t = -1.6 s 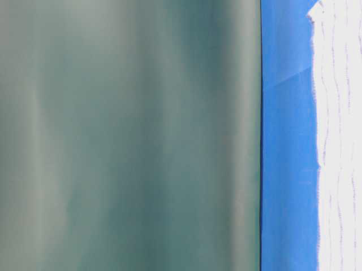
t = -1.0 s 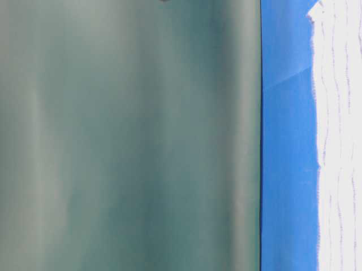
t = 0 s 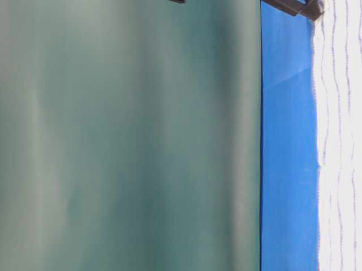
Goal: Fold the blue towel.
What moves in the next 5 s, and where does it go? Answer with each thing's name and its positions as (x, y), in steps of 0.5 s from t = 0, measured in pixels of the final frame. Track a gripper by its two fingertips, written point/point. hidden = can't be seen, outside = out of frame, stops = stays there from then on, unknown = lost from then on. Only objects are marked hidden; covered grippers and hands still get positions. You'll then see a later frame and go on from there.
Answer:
white towel with blue stripes: (340, 133) (340, 134) (339, 134) (336, 134) (327, 134) (309, 134) (354, 152) hidden hidden hidden hidden
right gripper: (319, 16)/(303, 12) (320, 18)/(310, 15) (321, 19)/(317, 18) (308, 21)/(305, 19) (287, 17)/(285, 15) (254, 4)/(252, 3) outside outside outside outside outside

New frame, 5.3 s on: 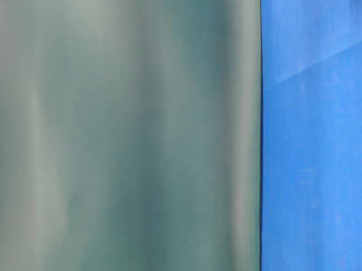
white towel with blue stripes: hidden hidden (361, 13) (350, 30) (324, 129) (304, 126) (294, 77) (284, 28) (305, 44) (317, 98) (317, 116)
right gripper: outside outside outside outside outside (213, 25)/(211, 24) (190, 37)/(188, 35) (183, 53)/(182, 51) (212, 61)/(210, 59) (241, 130)/(239, 128) (247, 150)/(245, 149)
left gripper: outside outside outside outside outside (280, 251)/(283, 256) (262, 126)/(266, 129) (239, 0)/(245, 0) (286, 11)/(290, 12) (361, 70)/(361, 75) (361, 129)/(361, 135)

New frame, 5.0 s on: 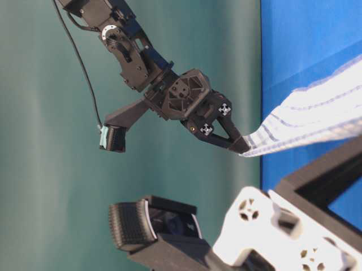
white towel with blue stripes: (317, 116) (322, 135) (329, 135) (329, 135) (329, 135) (329, 135) (327, 135) (325, 134) (308, 137) (308, 129) (336, 102)
right gripper: (247, 151)/(245, 149) (252, 155)/(245, 151) (233, 121)/(225, 116) (253, 103)/(248, 99) (291, 106)/(286, 103) (301, 109)/(296, 103) (298, 108)/(296, 103) (296, 108)/(295, 104) (260, 114)/(259, 110) (265, 78)/(262, 74) (319, 43)/(316, 40)
left gripper: (361, 130)/(361, 135) (361, 178)/(361, 209) (318, 228)/(346, 244) (266, 194)/(271, 212) (293, 180)/(296, 186) (300, 172)/(304, 175) (299, 174)/(301, 176) (296, 166)/(298, 169) (248, 165)/(250, 168) (269, 170)/(273, 174) (339, 165)/(345, 172)

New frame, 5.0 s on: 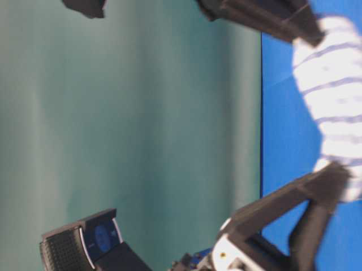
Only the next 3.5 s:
white towel with blue stripes: (336, 102) (351, 112) (355, 114) stops
right gripper: (320, 42)/(317, 40) (355, 31)/(354, 29) (361, 37)/(361, 33) (327, 28)/(314, 20) outside outside outside outside
left gripper: (340, 165)/(346, 172) (358, 185)/(359, 191) (361, 189)/(361, 208) (336, 194)/(361, 224) (268, 225)/(295, 252) (222, 247)/(243, 270) outside outside

